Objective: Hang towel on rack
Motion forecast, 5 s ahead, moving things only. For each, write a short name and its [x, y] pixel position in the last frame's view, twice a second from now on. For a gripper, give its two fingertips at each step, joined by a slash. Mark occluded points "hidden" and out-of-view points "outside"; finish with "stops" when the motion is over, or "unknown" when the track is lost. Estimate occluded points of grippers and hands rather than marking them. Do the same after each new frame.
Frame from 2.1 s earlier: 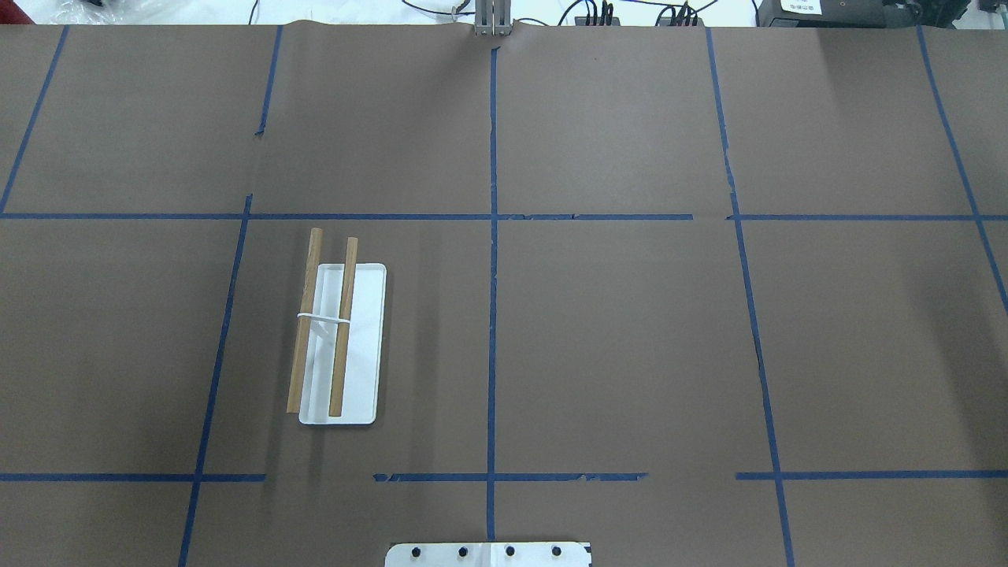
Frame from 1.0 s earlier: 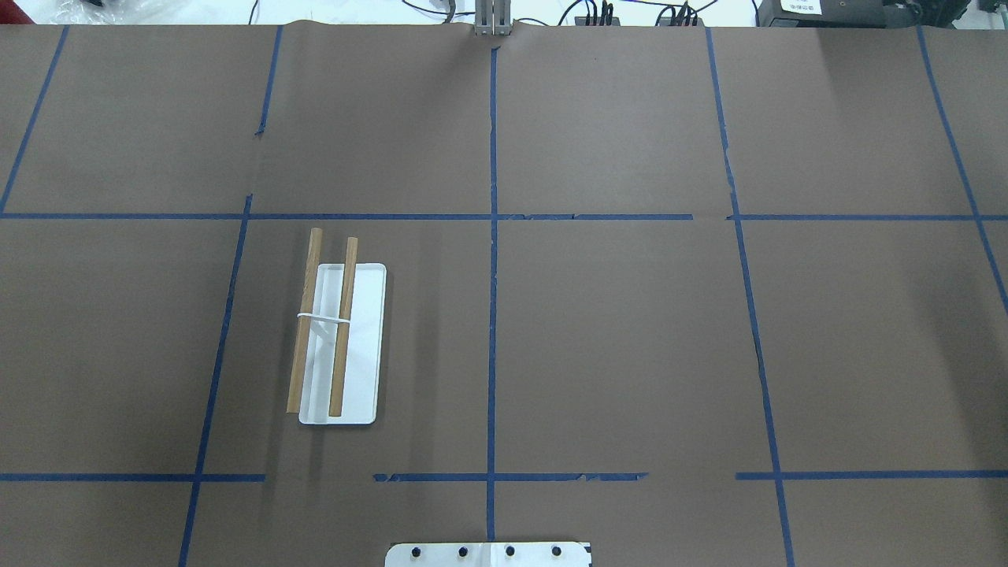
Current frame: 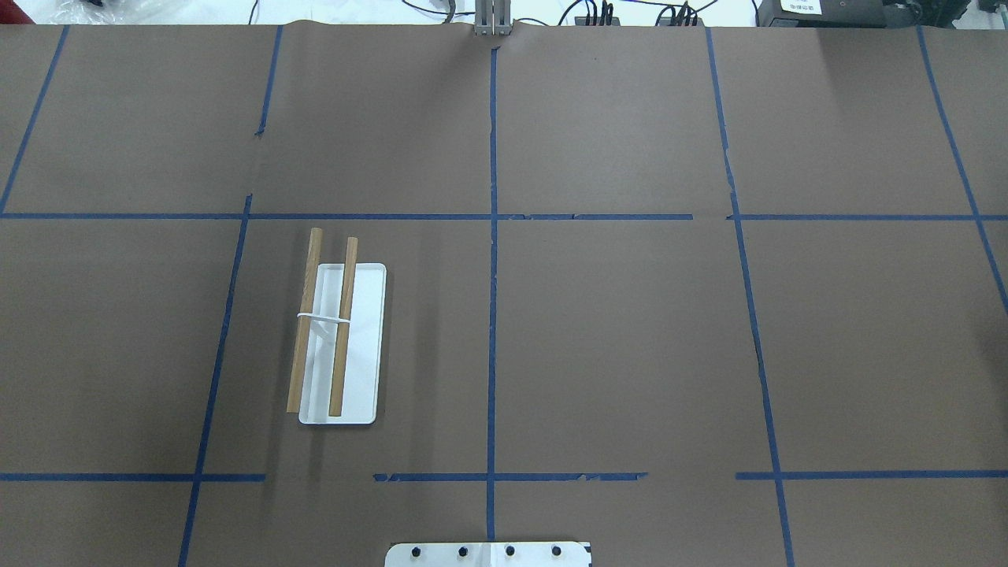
purple towel: hidden hidden hidden hidden hidden [880, 260] [720, 215] [607, 234] [550, 258] [548, 265] [542, 269]
robot's left gripper: outside outside outside outside outside outside outside [124, 112]/[176, 63] [276, 163]/[335, 102] [387, 186]/[447, 114] [476, 216]/[531, 148]
robot's right gripper: outside outside outside outside outside [1005, 149]/[1005, 149] [798, 98]/[798, 98] [644, 141]/[644, 141] [580, 163]/[581, 164] [566, 179]/[566, 179] [560, 178]/[561, 179]

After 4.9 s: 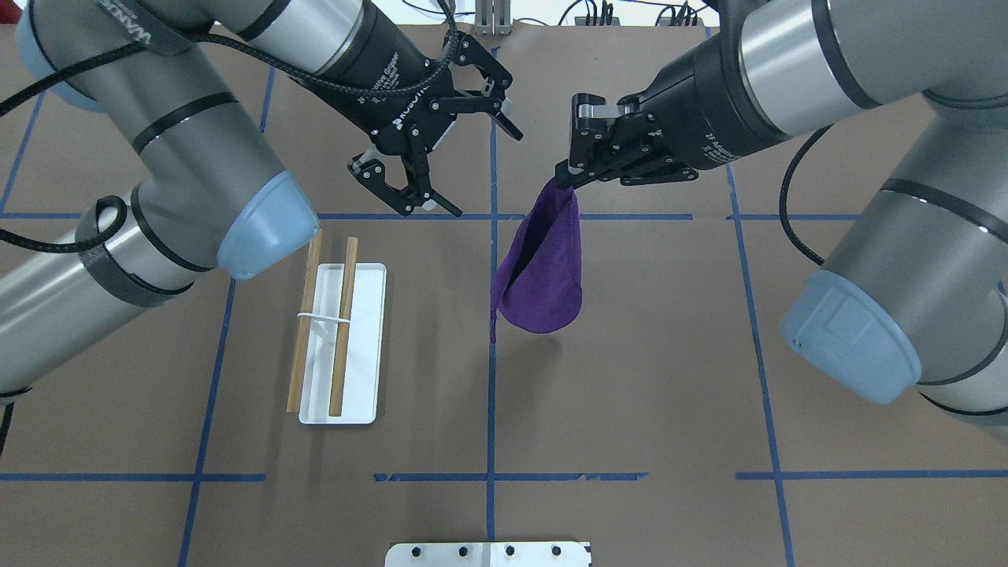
purple towel: [542, 269] [543, 269] [539, 268] [536, 270] [533, 273] [493, 273] [420, 272] [348, 271] [311, 267] [317, 268] [348, 276]
robot's left gripper: [459, 209]/[515, 139] [514, 225]/[563, 164] [536, 225]/[570, 182] [556, 207]/[557, 206] [553, 209]/[554, 208] [491, 236]/[492, 234] [376, 240]/[377, 238] [262, 223]/[263, 222] [188, 223]/[189, 223] [177, 221]/[180, 220] [132, 229]/[181, 207]
robot's right gripper: [562, 178]/[563, 179] [559, 179]/[559, 179] [559, 178]/[559, 178] [559, 177]/[560, 178] [552, 163]/[593, 177] [645, 146]/[714, 177] [741, 151]/[805, 186] [781, 158]/[844, 189] [790, 156]/[853, 188] [797, 151]/[860, 183] [832, 155]/[895, 184]

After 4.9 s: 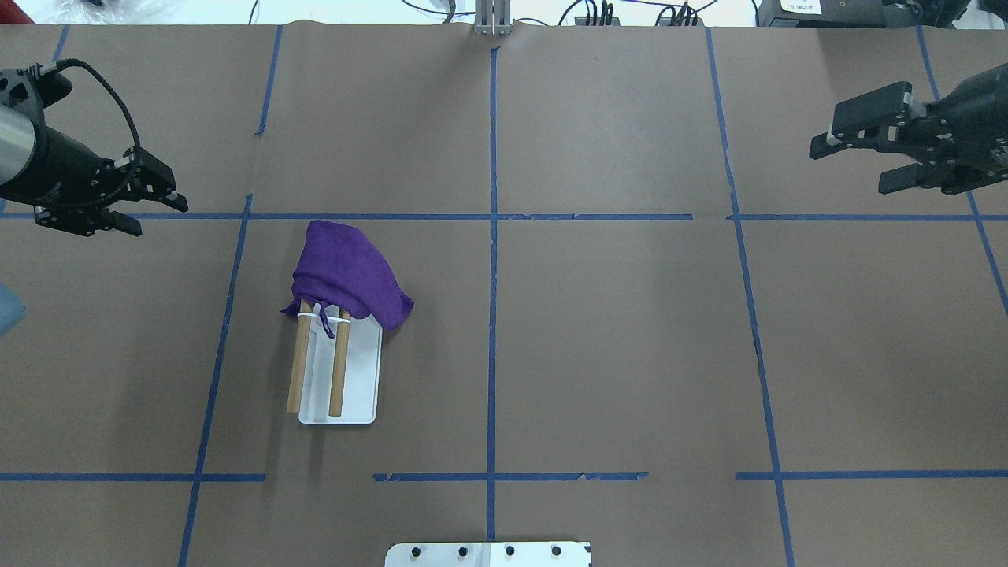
robot's left gripper: [148, 226]/[183, 208] [74, 217]/[134, 210] outside outside outside outside outside outside outside stops
robot's right gripper: [814, 152]/[878, 184] [905, 172]/[971, 183] outside outside outside outside outside outside outside stops

